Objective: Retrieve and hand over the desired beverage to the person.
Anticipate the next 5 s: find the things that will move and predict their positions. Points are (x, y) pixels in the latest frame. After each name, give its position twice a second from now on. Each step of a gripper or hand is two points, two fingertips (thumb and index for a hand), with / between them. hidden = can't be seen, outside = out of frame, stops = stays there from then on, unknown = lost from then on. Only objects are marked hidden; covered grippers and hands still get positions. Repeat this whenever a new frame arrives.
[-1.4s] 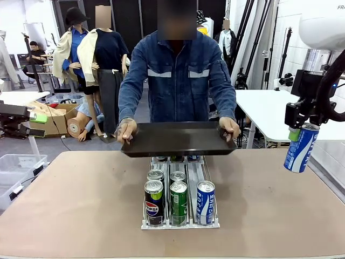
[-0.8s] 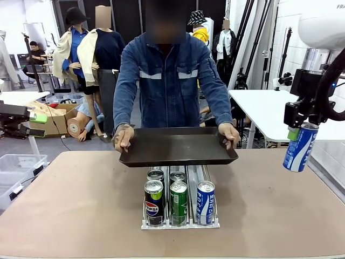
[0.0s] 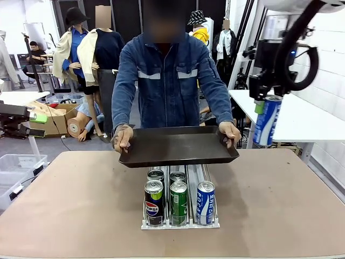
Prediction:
blue Pocari Sweat can: (267, 120) (244, 121) (221, 121) (197, 121) (195, 127) (193, 132) stops
robot's right gripper: (273, 110)/(258, 113) (242, 106)/(227, 108) (217, 109)/(203, 111) (203, 113)/(190, 115) (199, 119)/(186, 121) (198, 123)/(186, 125) (200, 121)/(184, 124) (202, 115)/(182, 118) (206, 112)/(186, 117) stops

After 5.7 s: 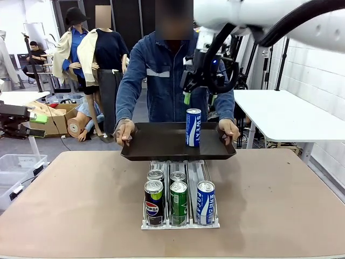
blue Pocari Sweat can: (193, 127) (194, 103) (190, 96) (187, 101) (186, 112) (186, 118) (187, 123) stops
black serving tray: (178, 141) (180, 117) (178, 108) (177, 111) (177, 120) (177, 126) (178, 130) stops
green Chilsung soda can: hidden (160, 146) (160, 146) (160, 146) (160, 146) (160, 146) (160, 144) (160, 139) (157, 119) (156, 96) (156, 93)
hand on the left: (125, 139)/(121, 145) (130, 113)/(126, 120) (135, 105)/(132, 111) (140, 109)/(137, 114) (146, 120)/(142, 126) (158, 130)/(148, 138) (165, 135)/(152, 144) (165, 133)/(153, 142) (163, 113)/(151, 122) (163, 90)/(149, 98) (163, 88)/(150, 95)
hand on the right: (229, 133)/(234, 140) (226, 110)/(232, 118) (218, 102)/(223, 109) (212, 107)/(216, 113) (209, 117)/(213, 122) (209, 123)/(213, 128) (209, 128)/(213, 132) stops
robot's right gripper: (209, 104)/(187, 103) (232, 105)/(213, 92) (254, 122)/(242, 102) (277, 133)/(269, 115) (285, 142)/(280, 126) (288, 144)/(284, 127) (284, 138)/(282, 121) stops

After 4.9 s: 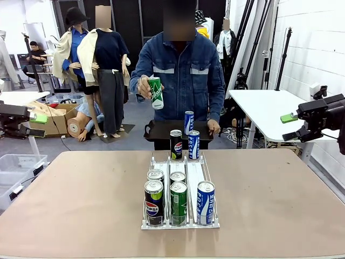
green Chilsung soda can: (156, 93) (155, 94) (155, 94) (156, 108) (157, 123) (158, 137) (159, 146) stops
hand on the left: (163, 87)/(150, 95) (162, 88)/(149, 95) (162, 88)/(149, 96) (163, 102)/(150, 110) (164, 115)/(149, 124) (164, 128)/(149, 137) (160, 133)/(146, 141) (149, 127)/(140, 133) stops
robot's left gripper: (46, 121)/(44, 133) (46, 121)/(44, 133) (46, 121)/(44, 133) (46, 121)/(44, 133) (46, 121)/(44, 133) (46, 121)/(44, 133) (46, 121)/(44, 133) (46, 121)/(44, 133) (70, 120)/(66, 134) (112, 120)/(101, 134) (145, 127)/(129, 140)

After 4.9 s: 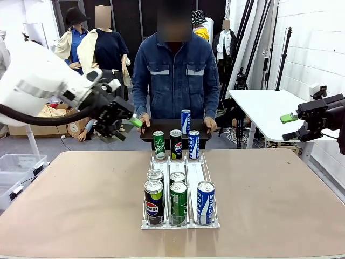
robot's left gripper: (139, 126)/(124, 139) (163, 133)/(145, 143) (183, 151)/(162, 155) (192, 164)/(169, 162) (191, 164)/(168, 161) (192, 164)/(169, 161) (193, 167)/(170, 164) (195, 175)/(171, 168) (194, 178)/(169, 171) (193, 181)/(168, 174) (193, 185)/(167, 178)

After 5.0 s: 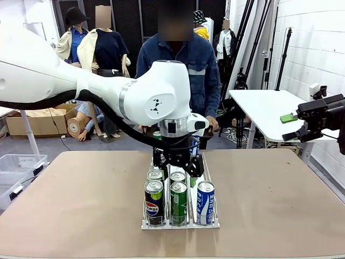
green Chilsung soda can: (179, 203) (179, 203) (179, 203) (179, 203) (180, 202) (180, 200) (180, 197) (181, 183) (180, 160) (158, 144) (127, 139)
green Chilsung soda can: (178, 192) (178, 192) (178, 192) (178, 192) (178, 192) (178, 192) (178, 192) (177, 196) (178, 203) stops
robot's left gripper: (193, 185)/(167, 178) (192, 190)/(167, 183) (193, 194)/(168, 187) (193, 197)/(171, 191) (188, 197)/(172, 193) (187, 197)/(172, 193) (187, 196)/(172, 191) (193, 175)/(177, 171) (192, 152)/(175, 147) (179, 139)/(162, 133) (138, 126)/(121, 120)

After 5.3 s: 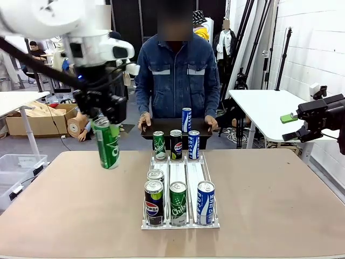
blue Pocari Sweat can: (187, 120) (187, 120) (187, 121) (188, 121) (187, 118) (185, 111) (187, 103) (191, 107) (194, 118) (193, 123) (193, 129)
black serving tray: (177, 129) (177, 129) (177, 129) (178, 129) (177, 127) (175, 120) (177, 114) (180, 120) (180, 133) (179, 139) (178, 145)
green Chilsung soda can: (106, 143) (83, 152) stops
hand on the left: (149, 125)/(140, 130) (149, 125)/(140, 130) (149, 126)/(141, 131) (150, 125)/(141, 130) (149, 122)/(140, 127) (147, 115)/(137, 122) (145, 109)/(135, 116) (142, 115)/(130, 121) (137, 127)/(123, 131) (134, 131)/(120, 138) (131, 136)/(118, 145)
hand on the right: (210, 124)/(213, 130) (210, 124)/(213, 130) (211, 125)/(214, 131) (211, 124)/(215, 130) (211, 122)/(214, 128) (209, 114)/(212, 121) (213, 107)/(217, 114) (223, 112)/(228, 119) (230, 124)/(235, 130) (230, 129)/(236, 135) (230, 134)/(236, 139)
robot's left gripper: (115, 134)/(99, 129) (90, 143)/(74, 140) stops

